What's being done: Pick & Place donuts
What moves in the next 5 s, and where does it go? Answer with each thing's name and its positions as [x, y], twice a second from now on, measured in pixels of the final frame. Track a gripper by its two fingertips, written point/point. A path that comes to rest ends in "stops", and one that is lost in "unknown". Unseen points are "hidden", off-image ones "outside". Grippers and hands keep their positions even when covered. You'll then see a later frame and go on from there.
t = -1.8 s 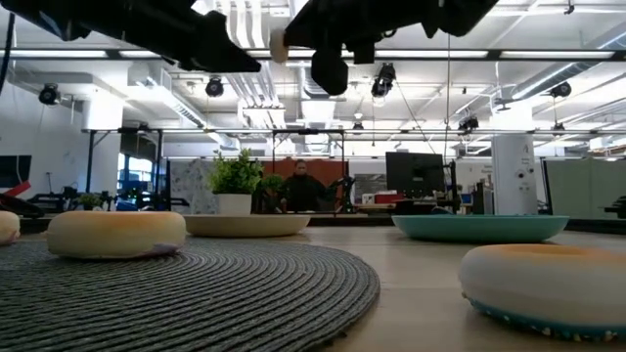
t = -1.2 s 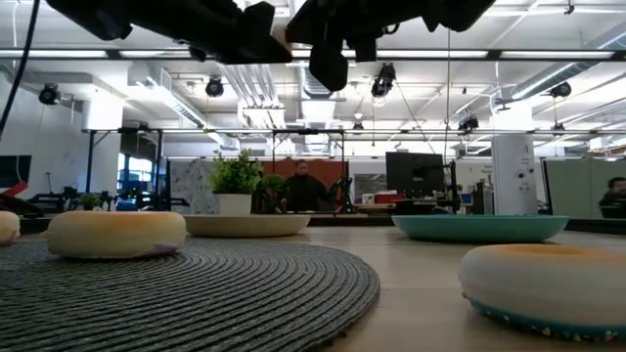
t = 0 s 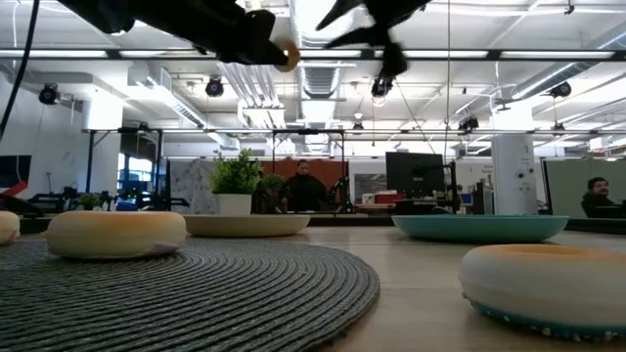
small yellow-iced donut: [285, 55] [341, 112] [399, 166] [431, 194] [426, 199] [427, 210] [436, 221] [428, 221] stops
robot's left gripper: [286, 59]/[286, 59] [335, 109]/[335, 109] [405, 174]/[405, 174] [430, 201]/[430, 202] [424, 200]/[426, 204] [413, 206]/[415, 210] [414, 219]/[413, 223] [392, 162]/[393, 163] [263, 147]/[259, 140] [133, 163]/[129, 153] [158, 147]/[152, 136]
robot's right gripper: [315, 33]/[321, 47] outside/[409, 11] outside outside outside outside outside outside outside/[427, 4] [397, 27]/[408, 43] [502, 1]/[507, 34]

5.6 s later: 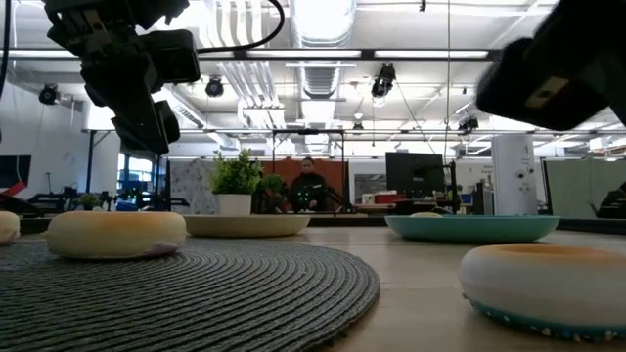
small blue sprinkled donut: [557, 291] [548, 285] [508, 282] [495, 261] [432, 154] [387, 72] [358, 34] [347, 37] [350, 40] [354, 51] [365, 75]
robot's left gripper: [161, 150]/[156, 140] [160, 151]/[155, 141] [159, 151]/[154, 142] [159, 151]/[154, 142] [159, 151]/[154, 141] [250, 85]/[248, 82] [300, 56]/[303, 54] [331, 51]/[336, 48] [338, 50]/[350, 47] [344, 48]/[354, 46] [349, 58]/[349, 58]
robot's right gripper: outside outside outside/[528, 236] [569, 305]/[503, 281] [425, 230]/[425, 230] [347, 19]/[347, 19] [360, 27]/[360, 27] [354, 28]/[354, 29] [354, 36]/[354, 36] [354, 36]/[354, 37] [361, 34]/[361, 34]

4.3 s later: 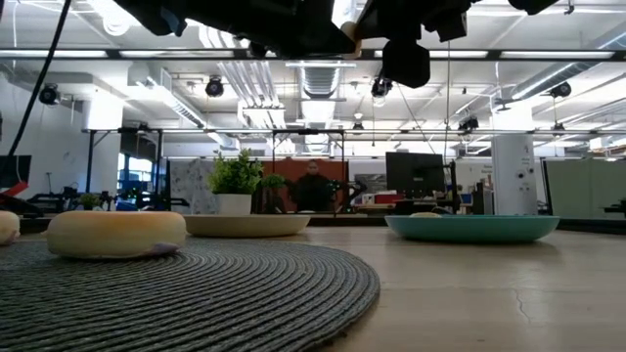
small blue sprinkled donut: [350, 41] [361, 66] [371, 90] [414, 137] [462, 190] [464, 209] [455, 215] [451, 218] stops
robot's left gripper: [342, 49]/[354, 47] [348, 55]/[349, 55] [346, 80]/[346, 80] [407, 144]/[407, 144] [469, 193]/[469, 193] [453, 205]/[453, 208] [436, 200]/[437, 208] [365, 152]/[364, 151] [257, 147]/[255, 141] [227, 152]/[226, 145] [222, 151]/[219, 144]
robot's right gripper: [354, 35]/[354, 36] [355, 40]/[355, 41] [388, 26]/[388, 27] outside/[414, 2] outside outside outside outside [513, 16]/[517, 44] outside outside

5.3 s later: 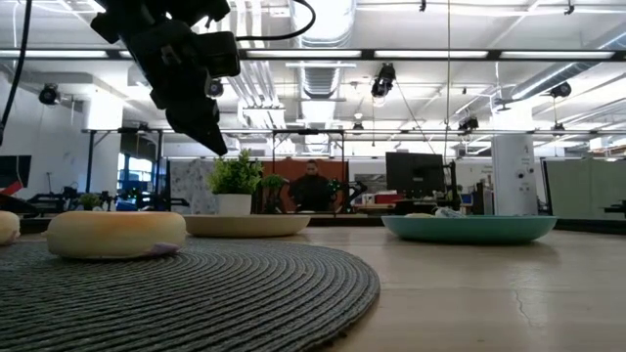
large golden donut with dark icing: hidden hidden [614, 208] [517, 138] [385, 42] [357, 31] [344, 30] [344, 34] [340, 37] [334, 41] [328, 50]
robot's left gripper: [222, 151]/[219, 144] [222, 151]/[219, 144] [219, 153]/[216, 146] [259, 107]/[257, 99] [296, 44]/[301, 40] [316, 52]/[323, 49] [318, 42]/[326, 41] [315, 46]/[327, 46] [325, 46]/[338, 45] [323, 47]/[333, 47] [325, 52]/[326, 53]
robot's right gripper: outside outside outside outside [387, 12]/[387, 13] [351, 8]/[351, 8] [352, 12]/[352, 12] [352, 17]/[352, 17] [346, 21]/[346, 22] [343, 21]/[343, 22] [336, 22]/[342, 37]

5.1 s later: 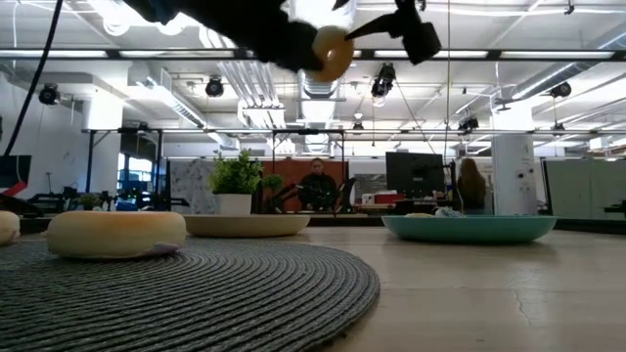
large golden donut with dark icing: [327, 53] [268, 163] [250, 201] [242, 202] [242, 178] [241, 196] [243, 218] [253, 220] stops
large pink-iced donut: [2, 228] [2, 228] [2, 228] [2, 228] [2, 228] [2, 228] [2, 228] [2, 228] [3, 228] [7, 228] [18, 200]
large purple-iced donut: [116, 236] [116, 236] [116, 236] [116, 236] [116, 236] [116, 236] [116, 236] [116, 236] [117, 236] [120, 236] [135, 235]
robot's left gripper: [320, 64]/[321, 64] [259, 166]/[259, 167] [229, 202]/[229, 203] [219, 214]/[216, 221] [230, 182]/[226, 188] [206, 195]/[198, 204] [184, 184]/[175, 195] [51, 168]/[23, 160] outside outside outside
robot's right gripper: [333, 14]/[344, 38] outside/[400, 25] [381, 1]/[399, 27] [381, 0]/[399, 27] [381, 3]/[400, 29] [381, 2]/[399, 28] [381, 1]/[399, 28] [377, 5]/[394, 37] [357, 32]/[377, 62] stops

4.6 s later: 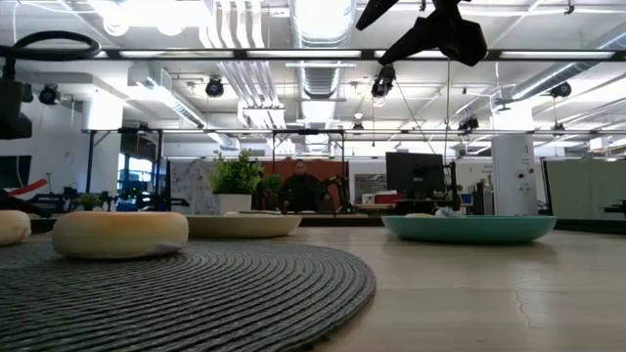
large pink-iced donut: [8, 228] [20, 194] [27, 173] hidden hidden hidden [149, 0] [155, 2] [200, 70] [223, 141] [226, 202]
large purple-iced donut: [120, 236] [139, 235] [151, 235] stops
round gray woven placemat: [159, 292] [176, 294] [186, 294] stops
robot's left gripper: outside outside [23, 78]/[23, 78] outside outside outside outside outside [129, 88]/[123, 59] [152, 64]/[148, 37] [149, 66]/[145, 40]
robot's right gripper: [358, 32]/[378, 62] [358, 33]/[378, 62] outside/[336, 9] outside outside outside outside outside [210, 43]/[211, 45] [222, 160]/[224, 162] [228, 190]/[230, 191]

